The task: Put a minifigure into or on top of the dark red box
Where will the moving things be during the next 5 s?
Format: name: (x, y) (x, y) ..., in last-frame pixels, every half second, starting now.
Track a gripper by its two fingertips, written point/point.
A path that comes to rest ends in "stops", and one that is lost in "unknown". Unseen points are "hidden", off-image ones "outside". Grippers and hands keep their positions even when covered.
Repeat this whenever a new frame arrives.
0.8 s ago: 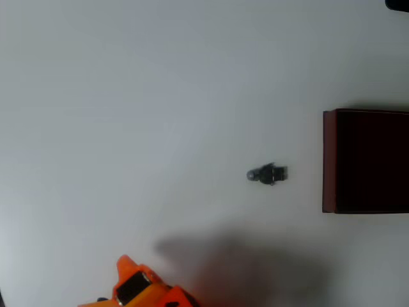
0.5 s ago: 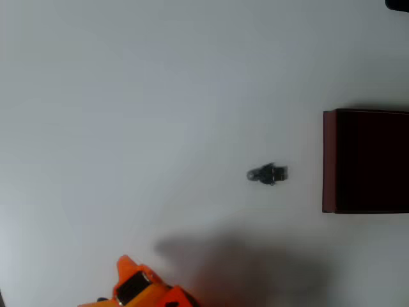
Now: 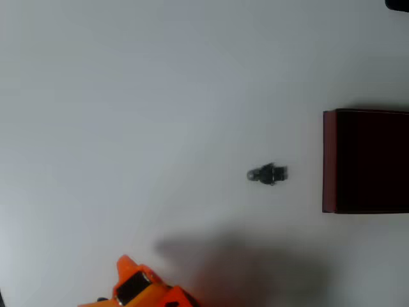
gripper: (129, 257)/(129, 257) (129, 257)/(129, 257) (135, 246)/(129, 236) (168, 215)/(152, 183) (221, 188)/(205, 149) (268, 193)/(258, 143) (273, 190)/(262, 143) (278, 188)/(269, 145) (281, 186)/(276, 154) (283, 183)/(280, 165) (282, 184)/(280, 177)

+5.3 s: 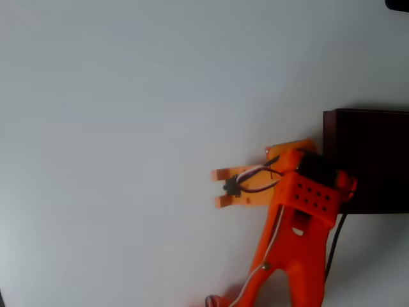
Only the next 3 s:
gripper: (281, 184)/(280, 177) (312, 183)/(313, 176) (370, 167)/(374, 161) (373, 164)/(395, 126) (294, 182)/(304, 144) (149, 213)/(141, 198) (137, 248)/(128, 239)

